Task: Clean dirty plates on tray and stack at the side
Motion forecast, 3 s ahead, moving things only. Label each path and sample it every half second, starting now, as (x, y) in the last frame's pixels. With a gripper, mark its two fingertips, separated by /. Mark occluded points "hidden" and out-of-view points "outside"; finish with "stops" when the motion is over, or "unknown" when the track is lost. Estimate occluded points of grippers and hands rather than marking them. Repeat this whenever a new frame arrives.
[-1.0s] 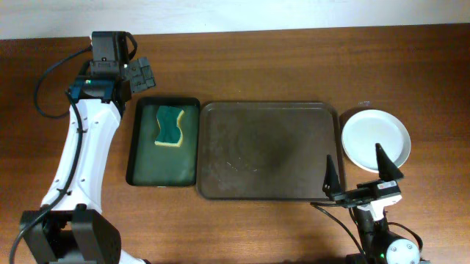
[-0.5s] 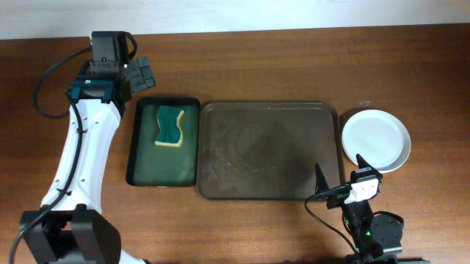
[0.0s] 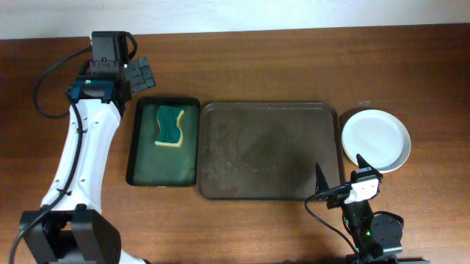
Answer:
robot's left gripper: (103, 83)/(142, 72) (107, 76)/(154, 67) (78, 152)/(126, 141) (81, 160)/(126, 156) (120, 168)/(159, 165) stops

